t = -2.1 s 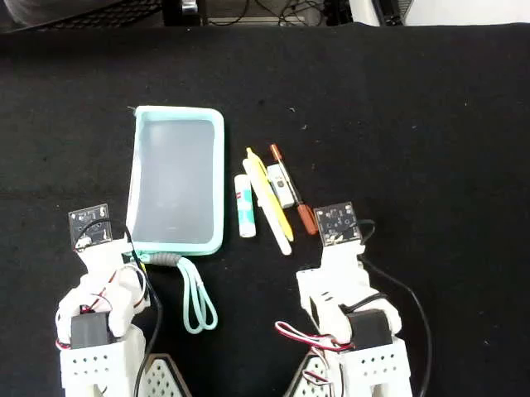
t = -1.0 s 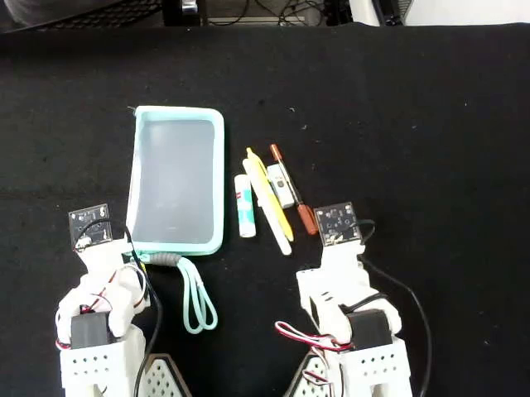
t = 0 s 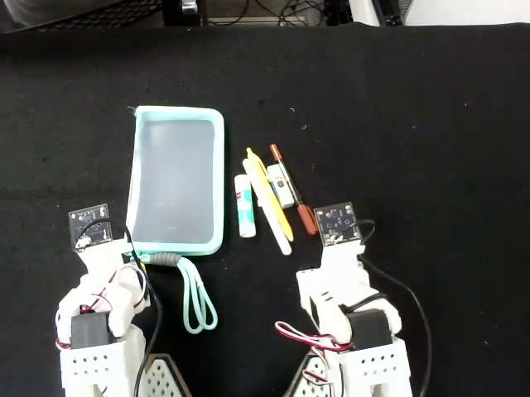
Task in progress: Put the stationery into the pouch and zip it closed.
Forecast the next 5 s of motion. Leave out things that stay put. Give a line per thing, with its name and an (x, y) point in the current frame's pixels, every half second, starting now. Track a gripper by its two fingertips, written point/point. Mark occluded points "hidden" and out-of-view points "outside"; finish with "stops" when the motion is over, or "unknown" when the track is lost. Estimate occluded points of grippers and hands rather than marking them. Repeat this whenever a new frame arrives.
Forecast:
mint mesh zipper pouch: (176, 180) (176, 180) (176, 180) (176, 180) (176, 180) (176, 180) (176, 180) (176, 180) (180, 183) (184, 187) (189, 190)
left gripper: (138, 261)/(122, 268) (138, 261)/(122, 268) (138, 261)/(122, 268) (73, 277)/(56, 286) (67, 268)/(49, 277) (54, 264)/(36, 274) outside outside outside outside (85, 241)/(66, 245)
right gripper: (319, 259)/(329, 257) (279, 276)/(288, 271) (244, 306)/(254, 292) (211, 268)/(234, 258) (222, 247)/(246, 221) (225, 235)/(247, 212) (210, 251)/(227, 229) (191, 274)/(202, 253) (203, 276)/(212, 258) (222, 272)/(230, 259) (241, 269)/(248, 260)

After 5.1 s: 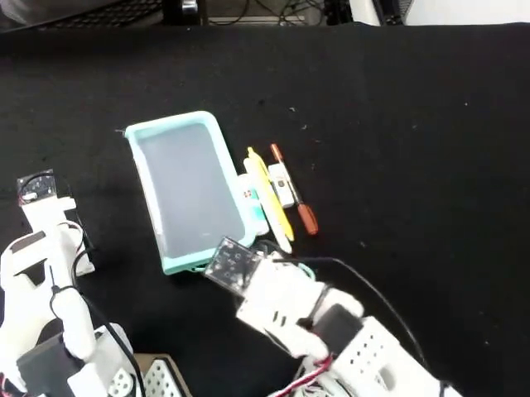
mint mesh zipper pouch: (190, 191) (190, 191) (190, 191) (190, 191) (190, 191) (184, 179) (185, 148) (186, 137) (188, 131) (190, 126) (195, 130)
left gripper: (85, 241)/(66, 245) (85, 241)/(66, 245) (85, 241)/(66, 245) (85, 241)/(66, 245) (85, 241)/(66, 245) (101, 222)/(79, 226) (114, 186)/(88, 189) (130, 161)/(98, 163) (141, 164)/(107, 166) (150, 173)/(115, 175) (129, 165)/(89, 173)
right gripper: (245, 268)/(252, 260) (228, 285)/(241, 261) (219, 298)/(231, 271) (216, 292)/(225, 272) (213, 280)/(218, 269) (208, 253)/(212, 244) (204, 205)/(210, 198) (200, 192)/(206, 184) (194, 183)/(200, 176) (187, 174)/(193, 166) (178, 168)/(184, 160)

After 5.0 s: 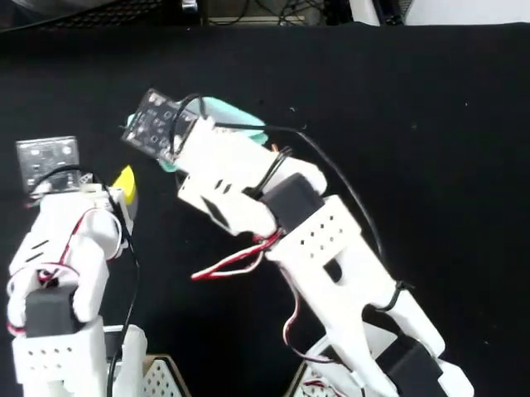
mint mesh zipper pouch: (195, 130) (190, 135) (183, 140) (176, 145) (173, 155) (174, 161) (176, 160) (175, 159) (178, 157) (176, 157) (155, 156)
left gripper: (129, 165)/(89, 173) (157, 170)/(123, 171) (142, 168)/(119, 169) (126, 166)/(115, 167) (123, 152)/(115, 153) (126, 136)/(118, 137) (130, 128)/(122, 129) (128, 128)/(121, 129) (129, 131)/(123, 132) (128, 129)/(122, 131) (106, 130)/(100, 132)
right gripper: (178, 168)/(184, 160) (170, 175)/(176, 168) (169, 176)/(175, 169) (169, 177)/(175, 169) (183, 156)/(189, 149) (204, 142)/(210, 135) (225, 149)/(232, 142) (243, 153)/(249, 146) (265, 139)/(272, 133) (266, 138)/(272, 132) (270, 167)/(289, 154)

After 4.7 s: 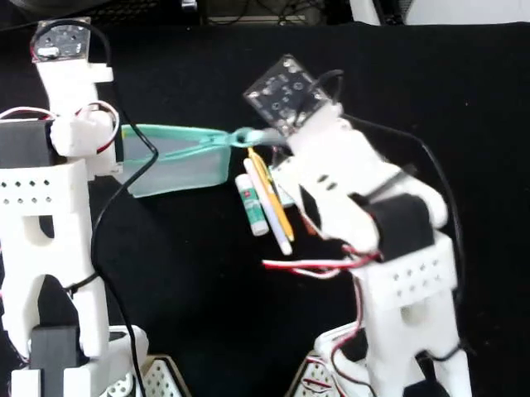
mint mesh zipper pouch: (173, 158) (143, 155) (125, 154) (126, 157) stops
left gripper: (126, 129)/(119, 131) (93, 130)/(87, 132) (74, 132)/(68, 135) (75, 136)/(70, 139) stops
right gripper: (273, 146)/(288, 132) (269, 181)/(289, 168) (261, 203)/(285, 190) (250, 205)/(273, 191) (244, 206)/(264, 192) (243, 215)/(262, 201) (243, 216)/(261, 203) (245, 214)/(261, 203) (247, 212)/(262, 203) (243, 204)/(258, 194) (237, 192)/(252, 181)

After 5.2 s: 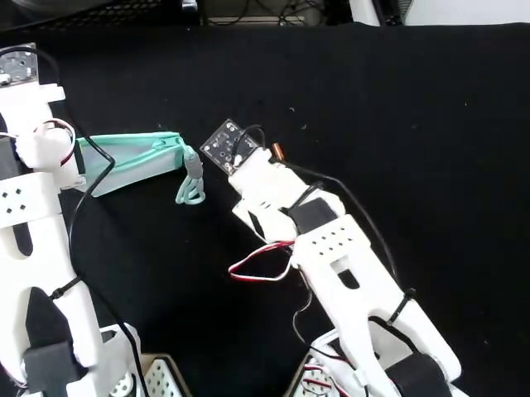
mint mesh zipper pouch: (129, 160) (130, 160) (131, 162) (145, 168) (160, 175) stops
green and white glue stick: hidden (228, 160) hidden hidden (205, 119) (196, 123) (182, 128) (167, 135) (160, 139) (166, 128) (166, 134)
left gripper: (78, 141)/(72, 143) (79, 142)/(74, 145) (80, 144)/(75, 146) (96, 149)/(90, 152) (111, 155)/(105, 157) (117, 155)/(110, 157) (115, 153)/(108, 154) stops
right gripper: (235, 186)/(250, 175) (219, 157)/(237, 142) (209, 151)/(226, 136) (191, 124)/(206, 112) (174, 97)/(186, 87) (158, 90)/(169, 81) (141, 96)/(153, 87) (126, 102)/(138, 92) (120, 105)/(131, 96) (132, 94)/(143, 87) (135, 106)/(147, 97)

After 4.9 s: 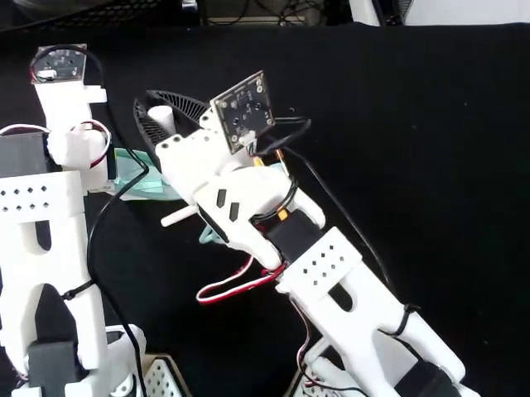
mint mesh zipper pouch: (163, 175) (162, 174) (162, 175) (156, 173) (137, 165) (129, 163) (121, 162) stops
green and white glue stick: (166, 129) (166, 153) (176, 180) (153, 179) (128, 172) (120, 170) (113, 170) stops
white pen: (210, 200) (210, 200) (210, 200) (210, 200) (210, 200) (210, 200) (210, 200) (203, 187) (205, 199) hidden hidden
left gripper: (114, 151)/(108, 152) (114, 151)/(108, 152) (113, 151)/(107, 152) (109, 150)/(102, 152) (89, 144)/(82, 146) (79, 143)/(73, 145) (70, 143)/(64, 146) stops
right gripper: (135, 98)/(147, 90) (137, 134)/(147, 122) (144, 165)/(154, 155) (169, 157)/(187, 126) (229, 169)/(258, 141) (238, 183)/(267, 161) (234, 201)/(244, 174) (234, 197)/(238, 175) (234, 208)/(238, 194) (235, 218)/(240, 206) (236, 228)/(243, 218)

